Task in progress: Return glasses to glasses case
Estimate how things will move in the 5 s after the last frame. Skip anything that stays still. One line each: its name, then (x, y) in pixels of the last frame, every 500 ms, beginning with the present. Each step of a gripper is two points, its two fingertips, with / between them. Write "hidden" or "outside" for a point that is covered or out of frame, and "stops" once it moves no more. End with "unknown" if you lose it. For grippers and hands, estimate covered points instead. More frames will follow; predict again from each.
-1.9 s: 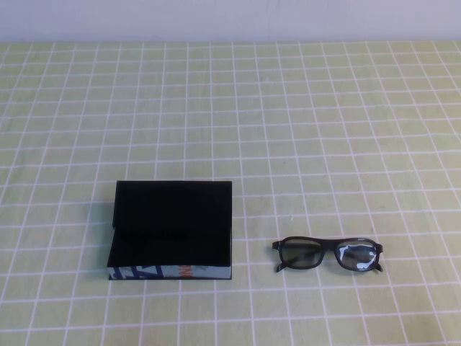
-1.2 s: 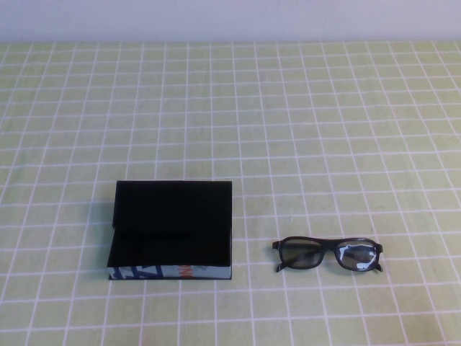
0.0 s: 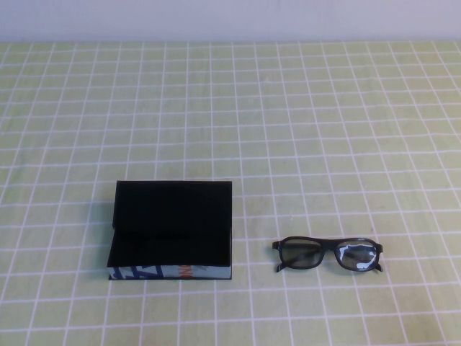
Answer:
robot's right gripper: outside outside outside (459, 301)/(459, 301) (367, 267)/(367, 267) (340, 265)/(338, 239) (332, 255)/(328, 222) (327, 257)/(322, 226) (326, 262)/(322, 232) (332, 264)/(329, 249) (345, 271)/(345, 266)

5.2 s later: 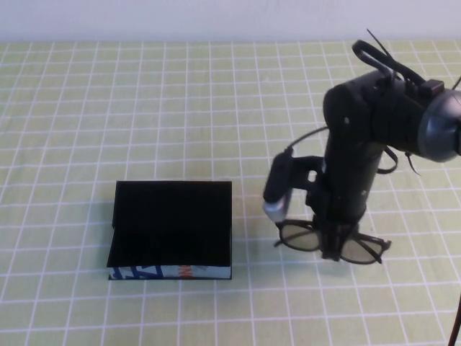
black-framed glasses: (332, 242) (209, 229) (176, 233) (171, 243) (171, 245) (173, 248) stops
robot's right gripper: (328, 250)/(328, 244) (195, 238)/(195, 232) (167, 237)/(167, 231) (171, 250)/(172, 244) (173, 250)/(173, 244) (174, 255)/(174, 249) (174, 256)/(174, 250) (179, 256)/(180, 235) (184, 213)/(189, 193) (245, 142)/(246, 142) (283, 134)/(283, 133)

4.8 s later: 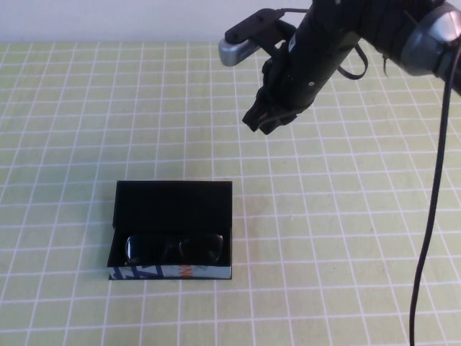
black glasses case: (171, 231) (171, 231) (171, 231) (171, 231) (171, 231) (171, 231) (171, 231) (171, 235) (170, 246) (167, 253) (166, 254)
robot's left gripper: outside outside (56, 315)/(56, 315) (140, 291)/(140, 291) (150, 281)/(150, 281) (147, 276)/(147, 276) (147, 276)/(147, 276) (146, 275)/(146, 275) (145, 275)/(145, 275) (141, 280)/(141, 280) (70, 221)/(70, 221)
robot's right gripper: (265, 127)/(265, 127) (299, 180)/(299, 180) (279, 172)/(279, 172) (284, 165)/(284, 165) (262, 175)/(262, 175) (246, 188)/(246, 188) (233, 189)/(233, 189) (223, 198)/(223, 198) (215, 207)/(215, 207) (204, 255)/(204, 255) (208, 239)/(208, 239)

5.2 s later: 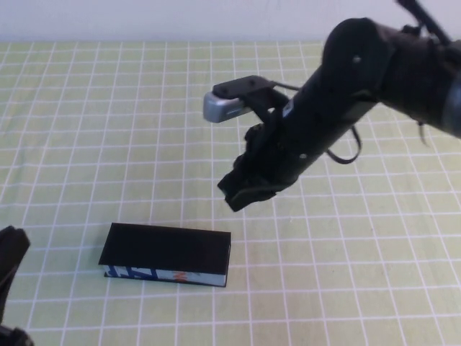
robot's left gripper: (22, 235)/(22, 235) outside outside outside outside outside outside outside outside outside outside
robot's right gripper: (232, 205)/(232, 205) (381, 236)/(381, 236) outside outside outside outside stops

